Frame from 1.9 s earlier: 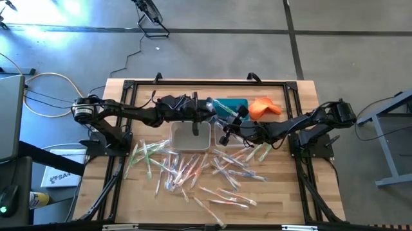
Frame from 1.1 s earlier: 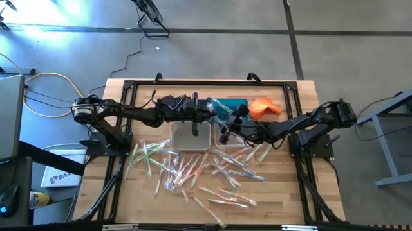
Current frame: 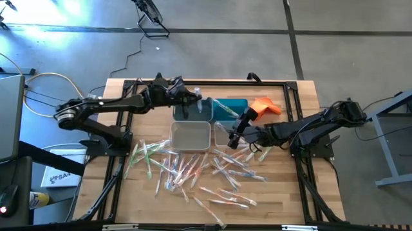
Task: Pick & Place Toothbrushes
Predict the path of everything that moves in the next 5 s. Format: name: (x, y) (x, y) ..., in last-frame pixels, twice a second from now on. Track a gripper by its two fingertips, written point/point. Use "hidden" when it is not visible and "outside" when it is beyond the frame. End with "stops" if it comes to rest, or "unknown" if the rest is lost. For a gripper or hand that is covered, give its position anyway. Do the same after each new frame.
blue wrapped toothbrush: (199, 100) (192, 98) (189, 99) (189, 103) (189, 106) (194, 113) stops
robot's left gripper: (201, 97)/(201, 98) (193, 94)/(194, 94) (194, 96)/(195, 96) (196, 102)/(196, 103) (196, 104)/(196, 105) (196, 105)/(198, 109) (198, 102)/(200, 106) (201, 102)/(202, 103) (203, 103)/(203, 103) (195, 111)/(195, 111) (181, 114)/(181, 114)

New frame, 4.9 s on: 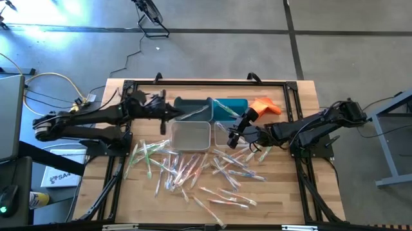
robot's left gripper: (184, 113)/(184, 113) (172, 116)/(172, 116) (166, 119)/(166, 119) (166, 120)/(166, 120) (167, 122)/(167, 122) stops
robot's right gripper: (223, 126)/(229, 117) (223, 125)/(229, 116) (222, 126)/(228, 117) (222, 128)/(228, 119) (222, 128)/(227, 119) (222, 131)/(227, 121) (224, 126)/(229, 116) (225, 116)/(231, 107) (225, 136)/(229, 126) (228, 157)/(231, 148) (234, 156)/(237, 149)

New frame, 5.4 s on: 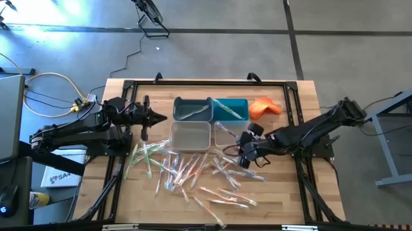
robot's left gripper: (167, 118)/(167, 118) (166, 107)/(166, 107) (166, 108)/(166, 108) (166, 110)/(166, 111) (166, 110)/(166, 110) (166, 108)/(166, 108) (166, 108)/(166, 109) (166, 109)/(166, 109) stops
robot's right gripper: (234, 147)/(236, 141) (231, 117)/(233, 115) (234, 86)/(235, 85) (232, 88)/(233, 88) (224, 101)/(224, 100) (226, 119)/(226, 119) (230, 141)/(231, 140) (239, 157)/(239, 156) (240, 162)/(241, 161) (238, 165)/(241, 158) (238, 164)/(240, 158)

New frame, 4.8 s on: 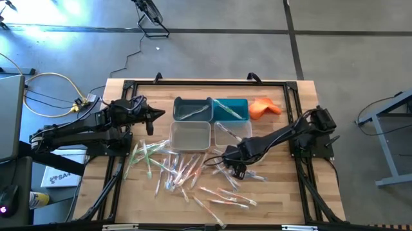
blue wrapped toothbrush: (230, 158) (230, 158) (230, 158) (230, 157) (229, 152) (231, 121) (232, 94) (220, 94) (211, 95) (209, 97) (209, 99)
robot's left gripper: (165, 112)/(165, 112) (165, 112)/(165, 112) (165, 112)/(165, 112) (165, 112)/(165, 112) (165, 112)/(165, 112) (165, 110)/(165, 110) (166, 107)/(166, 107) (167, 107)/(167, 107) (178, 107)/(178, 107) (194, 102)/(194, 102) (201, 95)/(201, 96)
robot's right gripper: (238, 166)/(241, 159) (238, 162)/(239, 158) (241, 164)/(243, 160) (242, 162)/(242, 161) (240, 159)/(240, 158) (240, 130)/(241, 129) (231, 102)/(231, 102) (222, 99)/(223, 99) (208, 106)/(208, 106) stops

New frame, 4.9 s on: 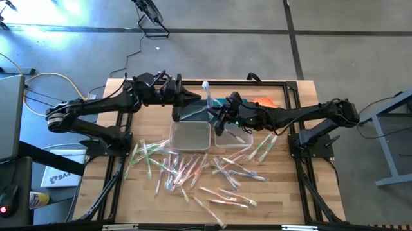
blue wrapped toothbrush: (209, 99) (209, 99) (209, 99) (208, 100) (207, 102) (207, 102) (206, 102) (205, 103) (200, 99) (195, 95) (192, 97)
robot's left gripper: (201, 97)/(201, 97) (201, 91)/(201, 97) (202, 90)/(203, 97) (207, 91)/(207, 98) (207, 92)/(207, 99) (207, 93)/(207, 99) (207, 96)/(207, 97) (207, 97)/(207, 97) (207, 99)/(207, 99) (199, 89)/(199, 89) (197, 88)/(197, 88)
robot's right gripper: (208, 108)/(208, 108) (208, 109)/(209, 108) (208, 109)/(209, 108) (209, 109)/(209, 108) (205, 111)/(205, 111) (204, 111)/(205, 110) (204, 111)/(205, 110) (202, 116)/(204, 113) (208, 115)/(212, 106) (225, 108)/(228, 101) (224, 109)/(227, 102)

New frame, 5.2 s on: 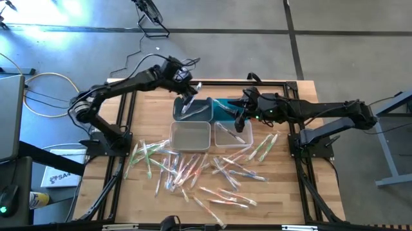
blue wrapped toothbrush: (191, 98) (194, 108) (195, 110) (196, 113) stops
robot's left gripper: (197, 93)/(197, 93) (199, 103)/(199, 104) (199, 109)/(199, 109) (199, 107)/(201, 110) (201, 105)/(201, 107) (206, 108)/(206, 108) (204, 99)/(204, 99) (191, 99)/(191, 99) (176, 99)/(176, 99) (171, 99)/(171, 99) (171, 99)/(171, 99)
robot's right gripper: (224, 109)/(228, 103) (225, 108)/(228, 102) (225, 108)/(228, 102) (225, 108)/(228, 102) (225, 108)/(228, 102) (225, 108)/(228, 102) (225, 108)/(228, 103) (232, 108)/(233, 105) (238, 108)/(238, 105) (234, 112)/(235, 110) (256, 118)/(258, 117)

